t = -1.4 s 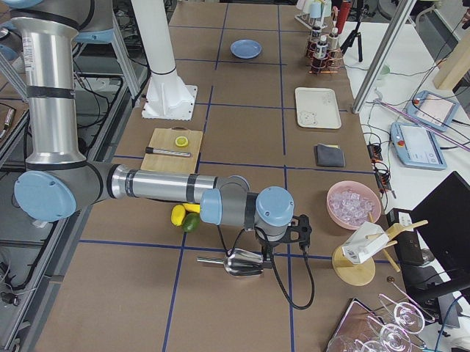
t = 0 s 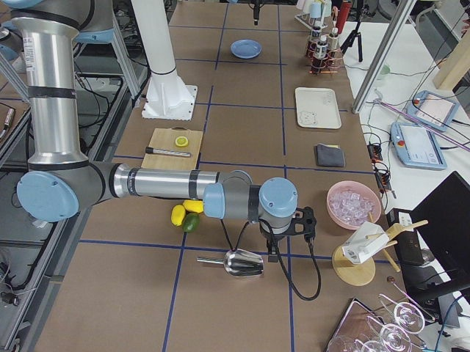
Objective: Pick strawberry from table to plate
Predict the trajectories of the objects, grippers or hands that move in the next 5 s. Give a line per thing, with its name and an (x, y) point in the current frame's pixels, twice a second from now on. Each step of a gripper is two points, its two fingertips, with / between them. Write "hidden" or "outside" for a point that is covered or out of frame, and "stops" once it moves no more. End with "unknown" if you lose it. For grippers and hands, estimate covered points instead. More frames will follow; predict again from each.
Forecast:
blue plate: (246, 49) (246, 49) (246, 49) (246, 49) (245, 49) (248, 60) (252, 72) (256, 84) (244, 97) (242, 101) (242, 103)
robot's left gripper: (257, 22)/(255, 27) (247, 36)/(246, 40) (245, 40)/(244, 44) (244, 43)/(243, 46) (244, 45)/(244, 45) (249, 40)/(249, 40) (263, 47)/(263, 47) (248, 76)/(249, 76) (237, 90)/(237, 90) (236, 88)/(239, 90) (249, 70)/(253, 75)
robot's right gripper: (271, 227)/(272, 254) (275, 223)/(275, 251) (275, 223)/(276, 250) (277, 219)/(278, 246) (278, 217)/(279, 244) (281, 214)/(283, 242) (279, 216)/(280, 243) (280, 213)/(280, 240) (280, 211)/(281, 238) (281, 206)/(281, 233) (277, 184)/(277, 207)

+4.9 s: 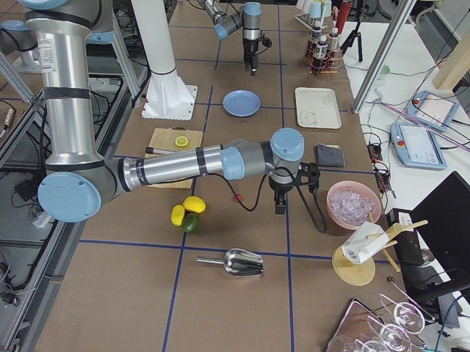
small red strawberry: (237, 198) (237, 198) (237, 198) (237, 198) (237, 198) (237, 198) (237, 198) (237, 198) (238, 196) (245, 183) (251, 169)
robot's left gripper: (246, 73)/(251, 78) (265, 52)/(269, 58) (275, 35)/(277, 42) (277, 30)/(277, 37) stops
robot's right gripper: (278, 187)/(278, 211) (263, 179)/(262, 200) (248, 177)/(247, 196) (240, 182)/(240, 200) (239, 188)/(239, 204) (237, 190)/(237, 203) (237, 191)/(237, 201) (237, 192)/(237, 201) (238, 193)/(237, 202) (238, 193)/(238, 201) (245, 183)/(245, 189)

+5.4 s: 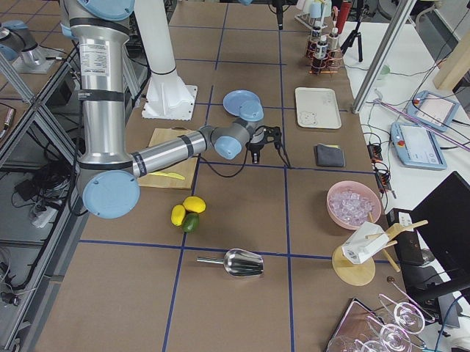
small red strawberry: (256, 160) (249, 124) (244, 99) (243, 101) stops
robot's left gripper: (280, 25)/(279, 32) (281, 14)/(279, 23) (281, 10)/(279, 18) (281, 10)/(279, 18) (281, 11)/(280, 19) (281, 11)/(280, 19) (281, 11)/(280, 19) (281, 10)/(279, 18) (277, 8)/(275, 15) (274, 2)/(271, 10) outside/(267, 3)
robot's right gripper: (257, 156)/(257, 163) (257, 114)/(257, 120) (245, 95)/(244, 99) (243, 99)/(243, 103) (242, 101)/(241, 105) (241, 102)/(241, 106) (244, 93)/(243, 104) (257, 97)/(257, 110) (273, 129)/(277, 144) (262, 181)/(270, 202) (257, 223)/(264, 248)

